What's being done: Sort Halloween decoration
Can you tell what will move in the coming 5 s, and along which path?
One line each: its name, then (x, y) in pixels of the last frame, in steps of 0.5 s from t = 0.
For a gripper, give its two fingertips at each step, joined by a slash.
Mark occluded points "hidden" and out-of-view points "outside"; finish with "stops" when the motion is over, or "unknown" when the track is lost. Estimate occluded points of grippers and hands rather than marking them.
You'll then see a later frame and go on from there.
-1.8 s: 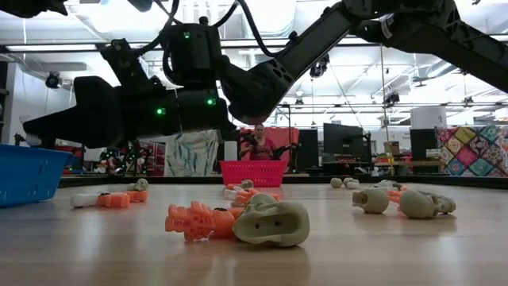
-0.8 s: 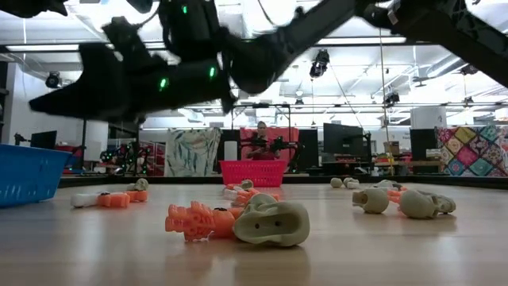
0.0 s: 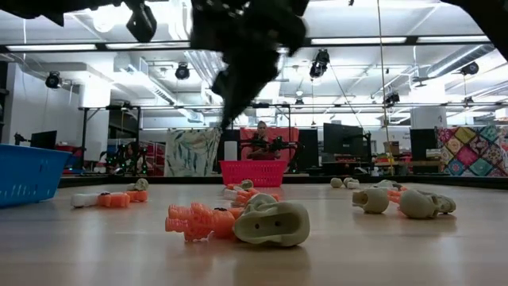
robot's left gripper: outside (188, 26)/(188, 26) (190, 41)/(190, 41) (201, 73)/(201, 73) (217, 104)/(217, 104) (227, 143)/(227, 143) (230, 162)/(229, 163) (233, 169)/(230, 173) (233, 183)/(231, 187) stops
robot's right gripper: (233, 122)/(229, 126) (324, 122)/(317, 128) (351, 109)/(343, 114) (375, 106)/(371, 108) (347, 88)/(344, 90) (319, 69)/(318, 71) (311, 60)/(310, 62) (313, 66)/(312, 68) stops

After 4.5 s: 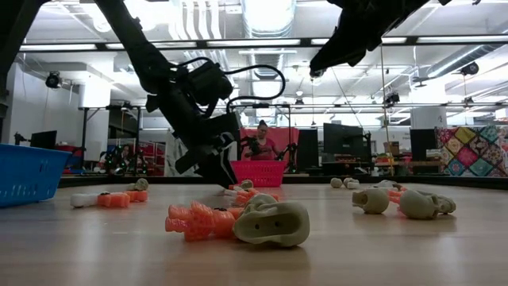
orange toy figure: (233, 188) (233, 188) (237, 167) (242, 147) (245, 131) hidden hidden hidden hidden hidden hidden
robot's left gripper: (234, 188)/(232, 191) (233, 187)/(233, 188) (238, 148)/(237, 149) (246, 115)/(246, 115) (244, 139)/(244, 139) (243, 160)/(243, 160) (254, 153)/(255, 154) (254, 156)/(255, 156) (246, 161)/(247, 161) stops

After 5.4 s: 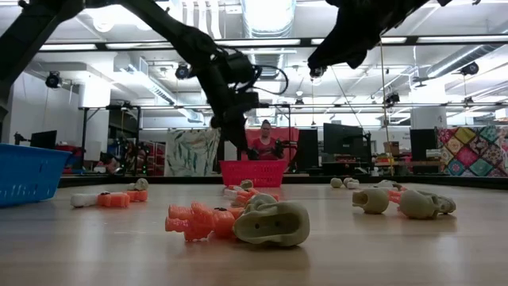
small beige toy skull: (385, 188) (385, 188) (385, 188) (385, 188) (385, 188) (385, 188) (383, 188) (381, 189) (328, 148) (246, 91) (196, 76)
robot's left gripper: (243, 148)/(245, 148) (251, 113)/(253, 112) (240, 75)/(241, 72) (232, 54)/(232, 49) (233, 58)/(233, 54) (233, 57)/(234, 53) (234, 56)/(234, 52) (236, 48)/(237, 44) (235, 29)/(235, 23) outside outside
robot's right gripper: (309, 63)/(309, 66) (307, 68)/(308, 71) (337, 98)/(337, 100) (363, 122)/(363, 124) (403, 168)/(401, 169) (401, 183)/(396, 181) (398, 200)/(394, 197) (391, 193)/(391, 193) (341, 159)/(341, 159) (246, 93)/(246, 93) (196, 78)/(196, 78)

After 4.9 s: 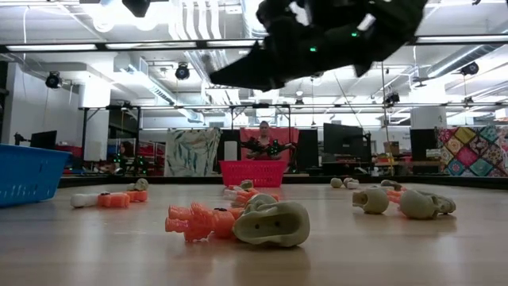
small beige toy skull: (211, 75) (133, 79) (83, 81) (48, 96) hidden hidden hidden hidden hidden hidden hidden
robot's left gripper: outside outside outside outside outside outside outside (193, 44)/(193, 38) (203, 79)/(204, 76) (195, 108)/(194, 103) (167, 152)/(165, 148)
robot's right gripper: (212, 79)/(212, 79) (136, 89)/(136, 89) (91, 88)/(91, 88) (56, 98)/(56, 98) (48, 111)/(52, 112) (53, 104)/(61, 105) (168, 85)/(166, 87) (313, 121)/(308, 125) (352, 95)/(348, 99) (341, 61)/(337, 66) (336, 58)/(332, 63)

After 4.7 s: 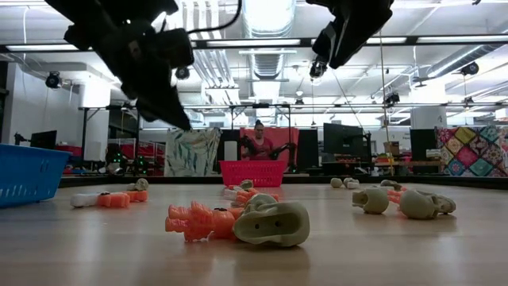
orange toy figure: (132, 196) (132, 196) (132, 196) (132, 196) (132, 196) (131, 196) (131, 188) (157, 160) (214, 121) (242, 113) (244, 141)
robot's left gripper: (187, 129)/(185, 125) (162, 153)/(159, 147) (151, 158)/(150, 152) (146, 159)/(141, 156) (142, 185)/(137, 185) (141, 203)/(136, 204) (142, 199)/(142, 199) (169, 154)/(169, 154) (227, 115)/(227, 115) (252, 108)/(252, 108) (246, 141)/(246, 142)
robot's right gripper: (338, 60)/(334, 65) (336, 58)/(332, 63) (336, 58)/(332, 63) (336, 59)/(332, 63) (333, 58)/(329, 62) (332, 57)/(328, 62) (332, 57)/(328, 61) (345, 62)/(341, 67) (355, 50)/(351, 55) (345, 51)/(341, 56) (341, 51)/(337, 56)

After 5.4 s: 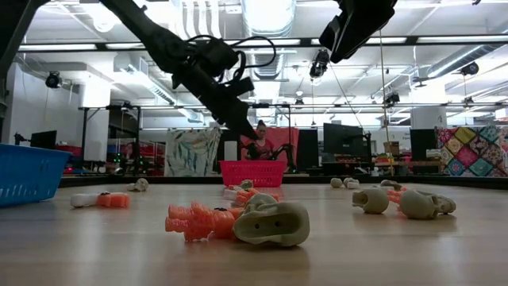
orange toy figure: (248, 141) (247, 151) hidden hidden hidden hidden hidden hidden hidden hidden hidden
robot's left gripper: (255, 136)/(255, 136) (253, 145)/(253, 145) (250, 161)/(250, 161) (244, 164)/(244, 164) (245, 163)/(245, 164) (247, 125)/(248, 125) (246, 60)/(246, 58) (232, 36)/(232, 33) (235, 31)/(235, 28) stops
robot's right gripper: (338, 55)/(334, 59) (338, 55)/(334, 59) (341, 60)/(337, 64) (340, 59)/(337, 63) (340, 59)/(337, 63) (337, 74)/(335, 78) (356, 116)/(357, 118) (382, 140)/(386, 141) (374, 154)/(377, 154) (374, 164)/(386, 164) (386, 190)/(396, 187)

